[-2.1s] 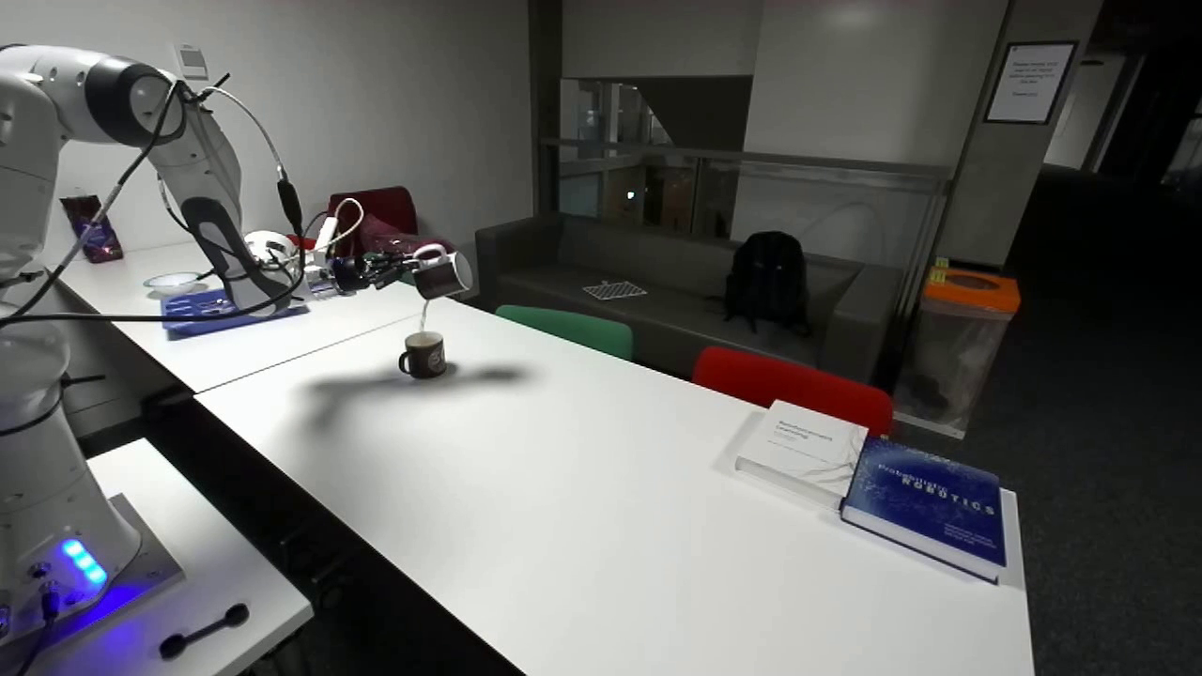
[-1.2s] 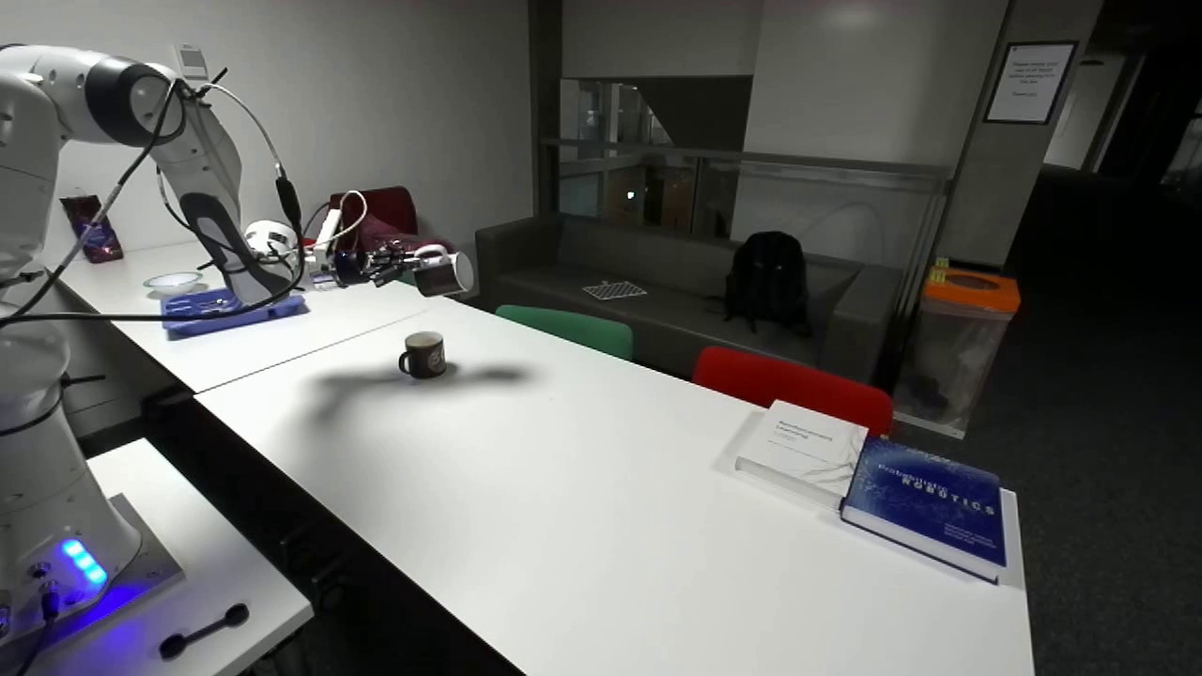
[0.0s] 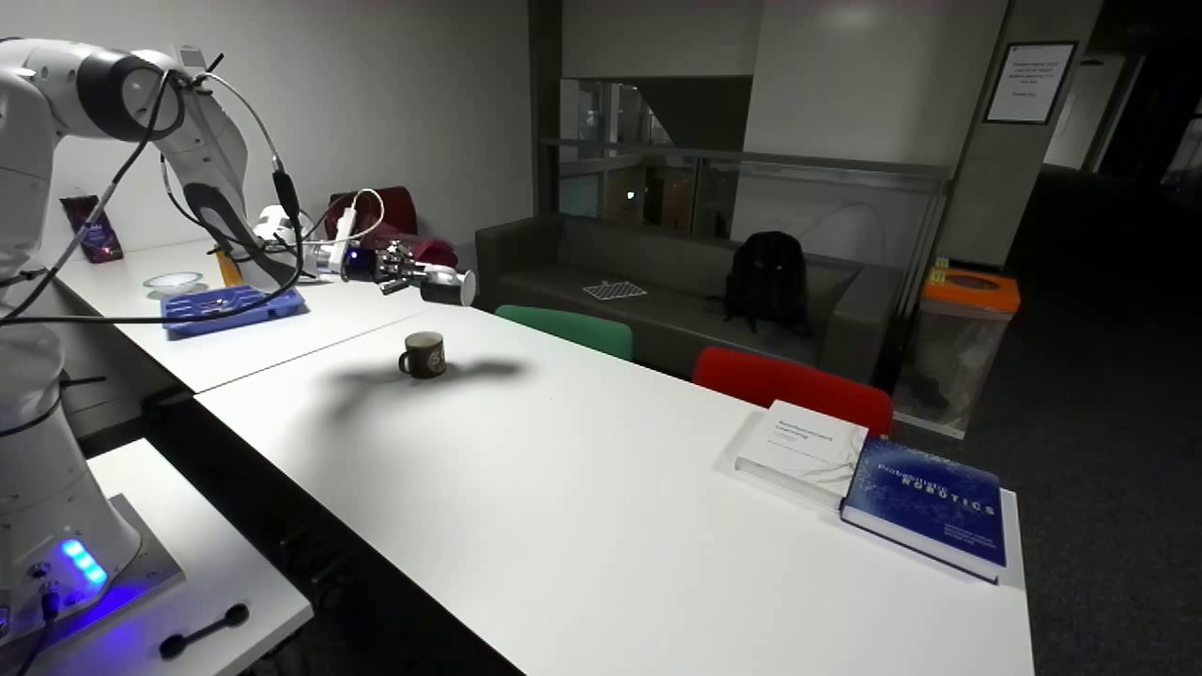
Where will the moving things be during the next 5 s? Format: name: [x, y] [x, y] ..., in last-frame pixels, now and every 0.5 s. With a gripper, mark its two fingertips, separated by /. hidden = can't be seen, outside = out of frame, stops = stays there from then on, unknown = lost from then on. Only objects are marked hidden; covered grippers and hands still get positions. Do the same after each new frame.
black and white mug: [449, 285] [453, 287] [460, 289] [469, 296] [477, 302] [470, 315] [456, 329] [444, 361] [432, 392] stops
gripper: [433, 269]/[431, 276] [442, 272]/[440, 279] [451, 279]/[449, 287] [461, 287]/[458, 294] [469, 300]/[465, 307] [465, 314]/[460, 320] [451, 330]/[445, 335] [438, 352]/[431, 356] [423, 385]/[415, 389] stops

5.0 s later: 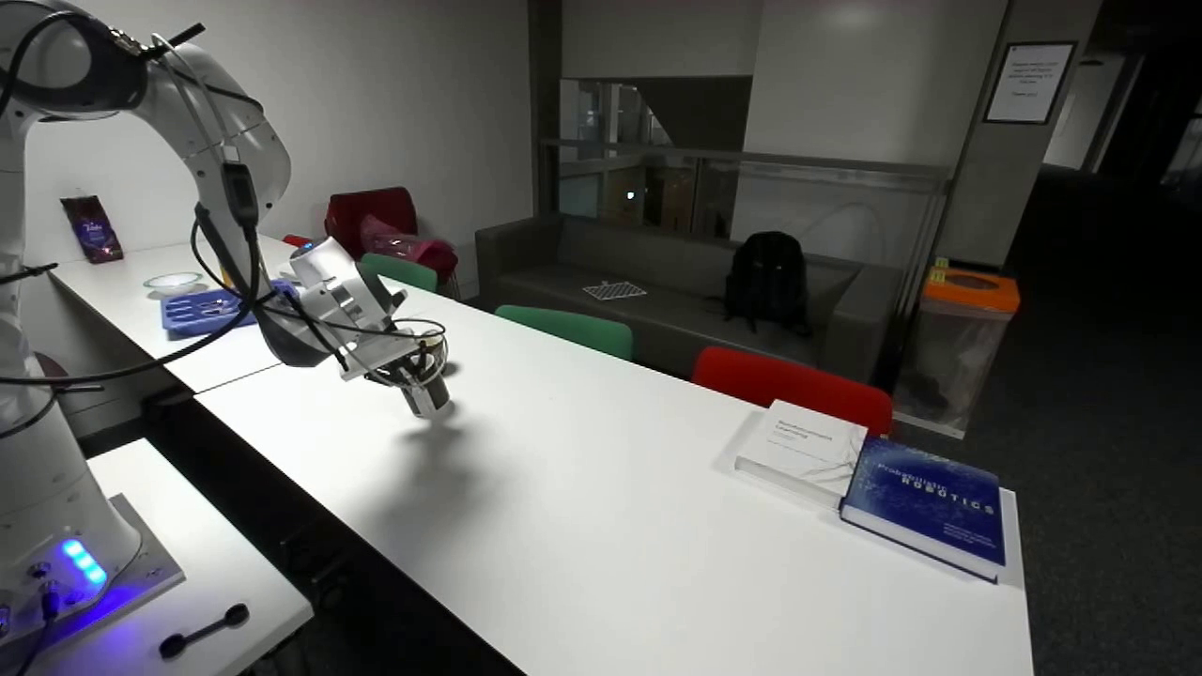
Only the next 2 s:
gripper: [421, 388]/[413, 392] [423, 388]/[410, 394] [424, 391]/[389, 406] [416, 394]/[375, 410] [403, 390]/[361, 406]

